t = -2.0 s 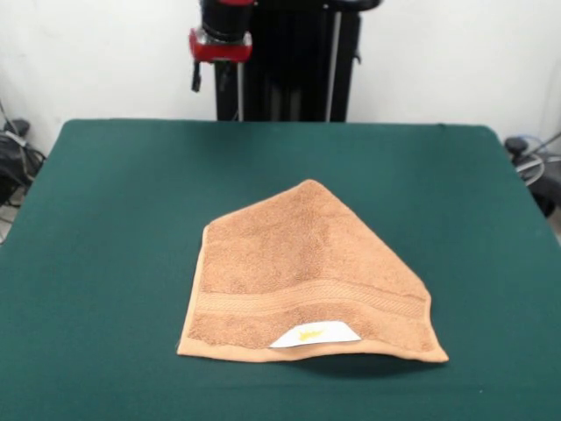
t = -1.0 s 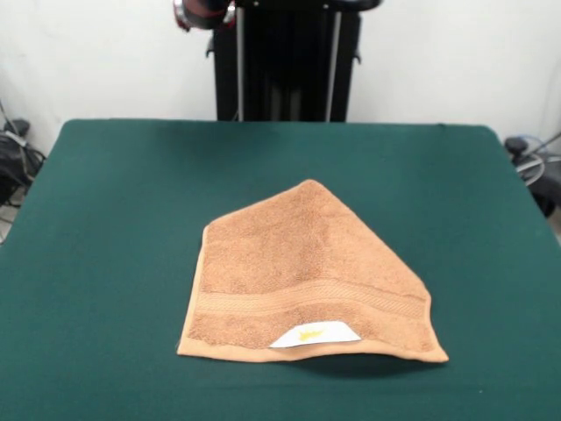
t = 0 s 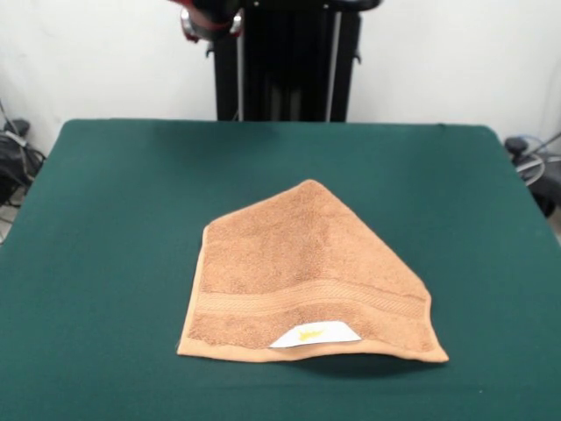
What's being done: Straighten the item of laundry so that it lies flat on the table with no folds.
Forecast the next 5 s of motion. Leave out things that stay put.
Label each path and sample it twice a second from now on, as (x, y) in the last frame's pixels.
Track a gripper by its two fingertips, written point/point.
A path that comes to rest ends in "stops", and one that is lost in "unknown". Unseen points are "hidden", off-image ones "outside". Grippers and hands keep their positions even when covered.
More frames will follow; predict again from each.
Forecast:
gripper: (221, 40)/(200, 43) (220, 45)/(200, 48) (223, 62)/(203, 65) (226, 80)/(206, 84) (233, 95)/(213, 100) (246, 118)/(227, 124) (260, 124)/(242, 132) (271, 122)/(253, 130) (281, 107)/(263, 117) (287, 100)/(268, 111) (294, 110)/(275, 122)

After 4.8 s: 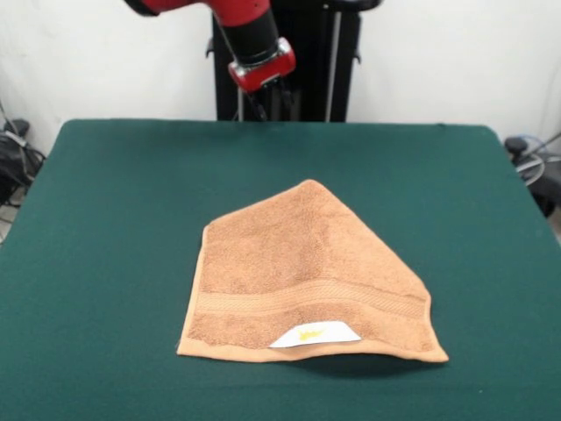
gripper: (290, 106)/(271, 117) (298, 114)/(279, 126) (303, 115)/(284, 128) (311, 117)/(292, 129) (324, 114)/(305, 126) (318, 130)/(298, 141) (311, 143)/(290, 152) (306, 152)/(283, 160) (297, 162)/(274, 168) (297, 165)/(274, 171) (297, 167)/(275, 172)

